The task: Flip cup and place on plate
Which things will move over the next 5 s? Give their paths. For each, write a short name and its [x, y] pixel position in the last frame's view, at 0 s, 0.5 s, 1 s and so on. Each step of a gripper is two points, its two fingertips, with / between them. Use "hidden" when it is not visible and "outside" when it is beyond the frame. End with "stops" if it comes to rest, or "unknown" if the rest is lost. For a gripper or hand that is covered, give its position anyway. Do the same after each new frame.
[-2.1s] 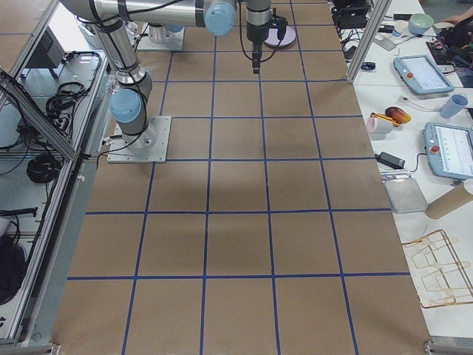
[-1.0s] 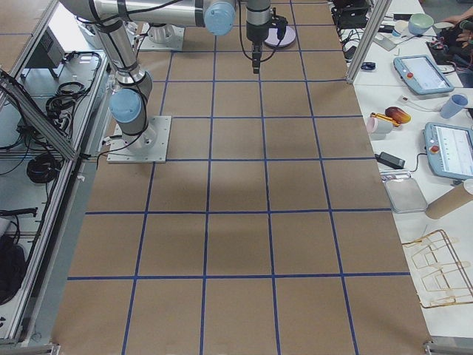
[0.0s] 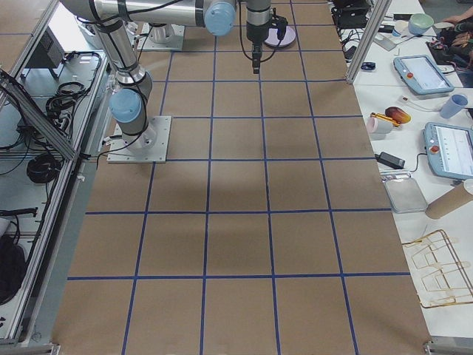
robot's left gripper: outside outside [219, 1]/outside [220, 4]/outside [222, 7]/outside [222, 8]/outside [223, 8]/outside [224, 7]/[224, 3] [225, 6]/[224, 3] [225, 5]/[224, 3] [226, 1]/outside

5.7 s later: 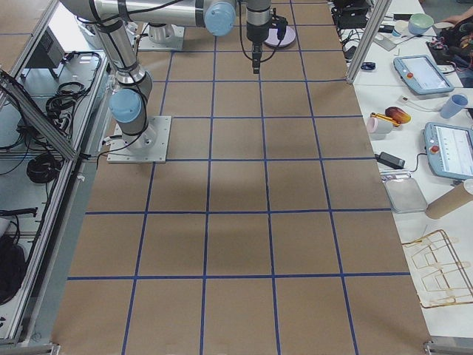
light blue cup: hidden hidden hidden hidden hidden hidden hidden [281, 12] [278, 20] [275, 28] [273, 33]
robot's left gripper: outside outside outside outside outside [264, 5]/[264, 6] [268, 9]/[267, 10] [269, 22]/[269, 23] [269, 31]/[269, 32] [269, 34]/[269, 35] [268, 36]/[268, 37]

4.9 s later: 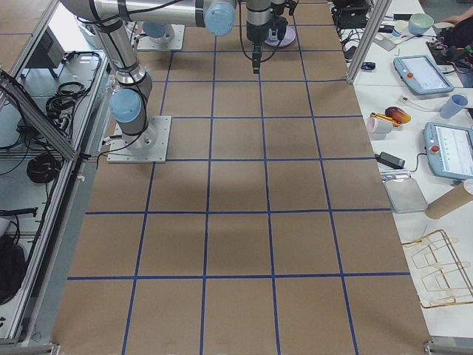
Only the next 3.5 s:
robot's left gripper: [268, 35]/[268, 36] [269, 33]/[267, 38] [270, 26]/[268, 35] [269, 20]/[267, 29] outside/[262, 9] outside stops

